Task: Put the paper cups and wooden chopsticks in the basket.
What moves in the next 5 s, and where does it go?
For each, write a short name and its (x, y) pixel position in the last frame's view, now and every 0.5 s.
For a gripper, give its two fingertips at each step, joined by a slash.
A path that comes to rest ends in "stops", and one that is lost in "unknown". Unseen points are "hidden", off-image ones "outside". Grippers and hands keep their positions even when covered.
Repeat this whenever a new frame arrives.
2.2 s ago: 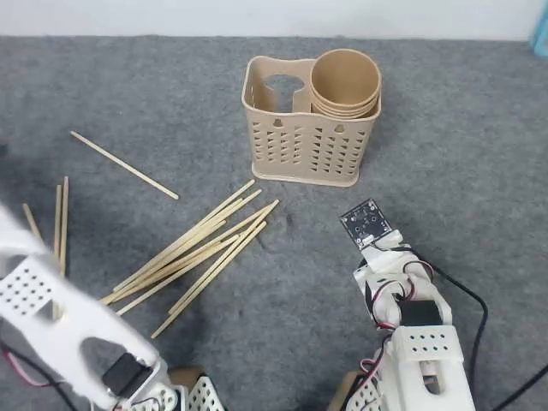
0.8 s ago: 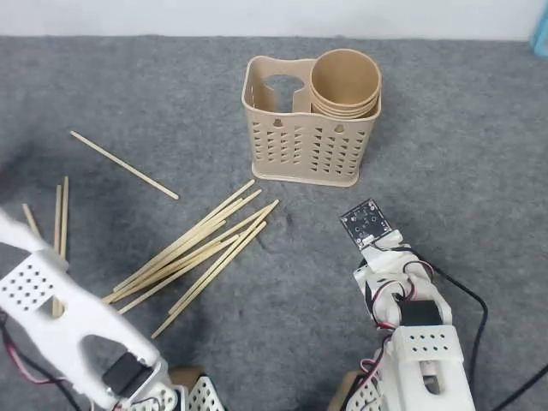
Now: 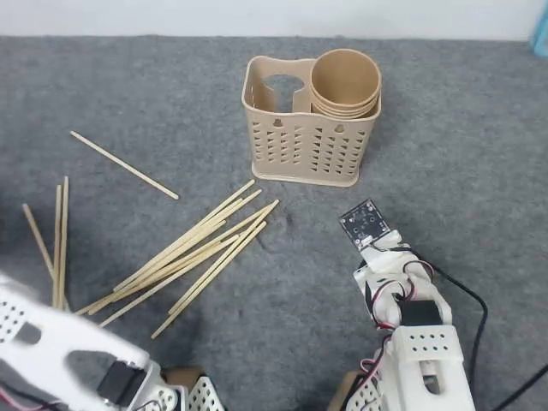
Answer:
brown paper cup: hidden hidden hidden hidden hidden hidden hidden hidden hidden (314, 34) (326, 47)
left gripper: outside outside outside outside outside outside outside (43, 77)/(77, 77) (207, 37)/(232, 37) (318, 20)/(337, 20) (327, 31)/(348, 33)

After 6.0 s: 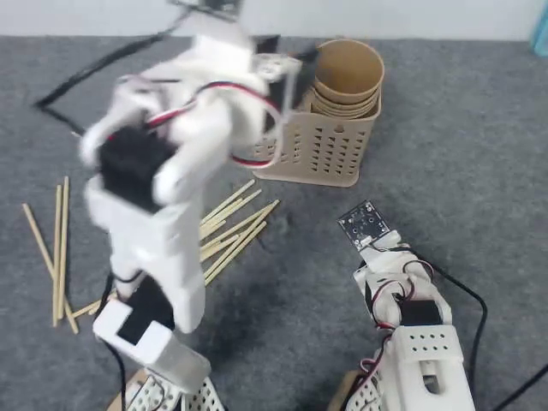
left gripper: (277, 36)/(317, 49) (305, 40)/(333, 49) (333, 45)/(348, 49) (349, 55)/(357, 56) (345, 75)/(354, 75) (118, 4)/(129, 5) (13, 253)/(30, 250) (36, 272)/(51, 269) (56, 267)/(68, 259) (60, 276)/(81, 264) (55, 274)/(79, 256)
right gripper: (366, 269)/(377, 262) (366, 269)/(377, 262) (366, 269)/(377, 262) (366, 269)/(377, 262) (366, 269)/(377, 262) (366, 269)/(377, 262) (349, 271)/(360, 261) (324, 227)/(337, 213) (231, 178)/(245, 163) (192, 188)/(205, 172) (160, 190)/(174, 174)

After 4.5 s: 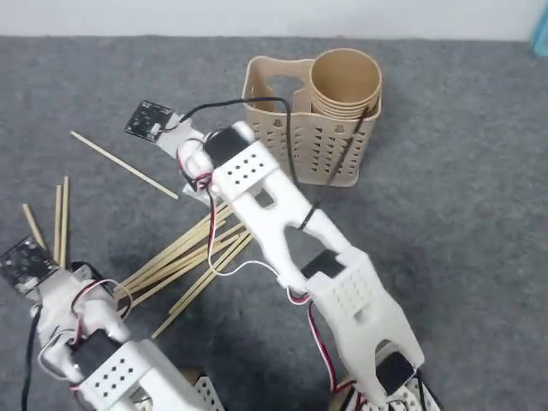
wooden chopstick: (124, 165) (124, 165) (124, 165) (116, 175) (167, 153) (233, 172) (309, 238) (346, 263) (350, 262) (339, 252) (336, 247)
right gripper: (192, 188)/(205, 172) (160, 190)/(174, 174) (158, 199)/(170, 184) (161, 199)/(165, 193) (209, 182)/(214, 176) (277, 204)/(282, 198) (358, 273)/(363, 267) (379, 294)/(385, 287) (352, 267)/(358, 261) (317, 238)/(326, 228) (304, 224)/(311, 217)

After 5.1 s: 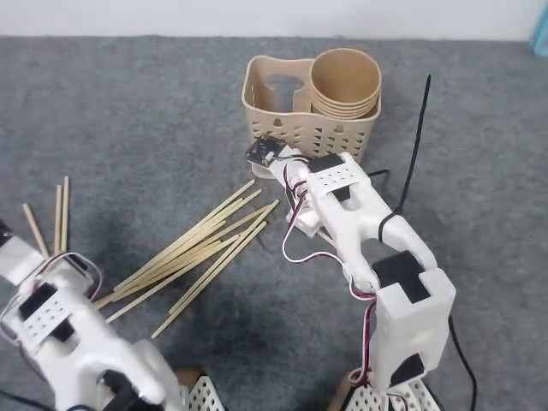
wooden chopstick: (337, 247) (371, 259) hidden hidden (276, 58) (270, 65) (272, 87) hidden hidden (302, 96) (302, 96)
left gripper: (51, 271)/(73, 258) (51, 271)/(73, 258) (51, 271)/(73, 258) (51, 271)/(73, 258) (51, 271)/(73, 258) (51, 271)/(73, 258) (51, 271)/(73, 258) (51, 271)/(73, 258) (48, 269)/(70, 256) (33, 257)/(56, 245) (17, 216)/(43, 205)
right gripper: (303, 222)/(309, 216) (314, 221)/(319, 215) (309, 202)/(316, 197) (290, 117)/(297, 113) (267, 15)/(275, 13) (261, 21)/(270, 19) (271, 55)/(280, 55) (275, 79)/(298, 75) (294, 59)/(335, 53) (341, 183)/(377, 180) (354, 244)/(383, 241)

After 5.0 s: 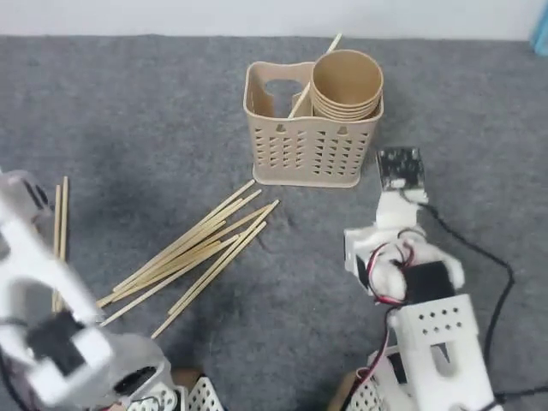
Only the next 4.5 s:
wooden chopstick: (63, 247) (63, 247) (63, 247) (63, 247) (50, 238) (47, 224) (83, 198) (115, 110) (192, 27) (265, 15)
left gripper: (17, 216)/(43, 205) (43, 189)/(67, 183) (54, 190)/(77, 185) (60, 187)/(68, 185) (43, 176)/(51, 174) (39, 162)/(47, 160) (62, 133)/(70, 131) (78, 48)/(88, 46) (153, 0)/(163, 0) (245, 0)/(253, 0)
right gripper: (354, 244)/(383, 241) (352, 258)/(378, 256) stops

